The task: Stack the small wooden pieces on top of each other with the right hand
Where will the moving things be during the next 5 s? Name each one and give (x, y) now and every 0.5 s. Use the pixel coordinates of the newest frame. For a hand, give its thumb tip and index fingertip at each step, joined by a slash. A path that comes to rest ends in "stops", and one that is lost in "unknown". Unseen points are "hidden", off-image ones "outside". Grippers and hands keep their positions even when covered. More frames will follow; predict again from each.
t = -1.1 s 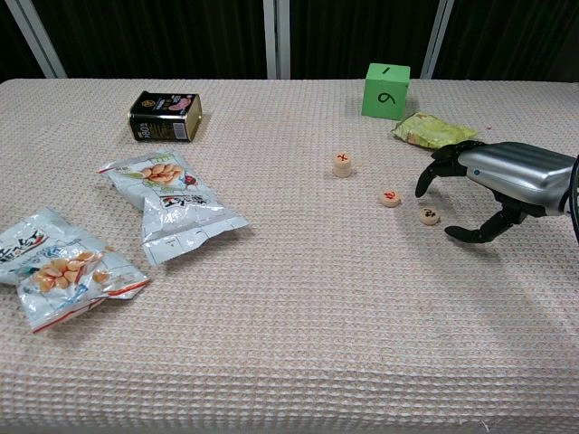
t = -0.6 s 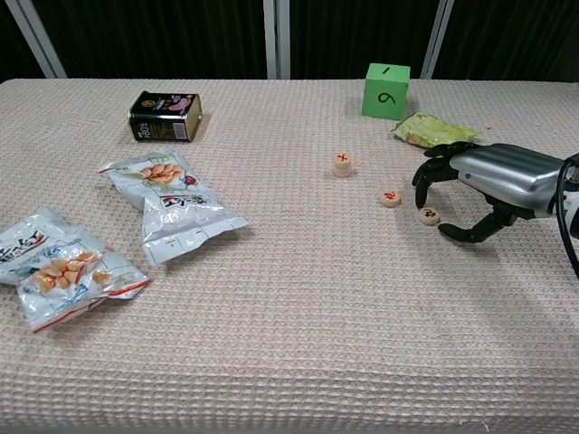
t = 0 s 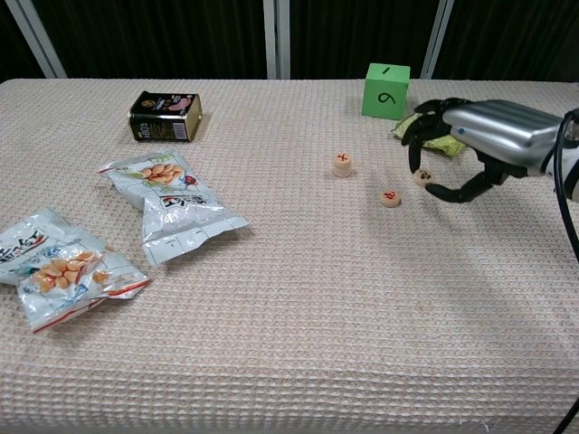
wooden chess piece with black character: (423, 177) (368, 147) (350, 149) (344, 153) stops
wooden chess piece with red character: (390, 198) (390, 198) (390, 198) (390, 198) (390, 198) (390, 198) (391, 193) (379, 163) (352, 140) (347, 146) (345, 148)
right robot hand: (427, 186)/(414, 172) (370, 156)/(361, 143) (352, 156)/(343, 144) (348, 159)/(337, 146) (365, 161)/(346, 140) (420, 190)/(396, 164) (392, 202)/(377, 186) (380, 171)/(368, 160) (353, 149)/(343, 139) (348, 152)/(337, 143) (354, 143)/(338, 128)

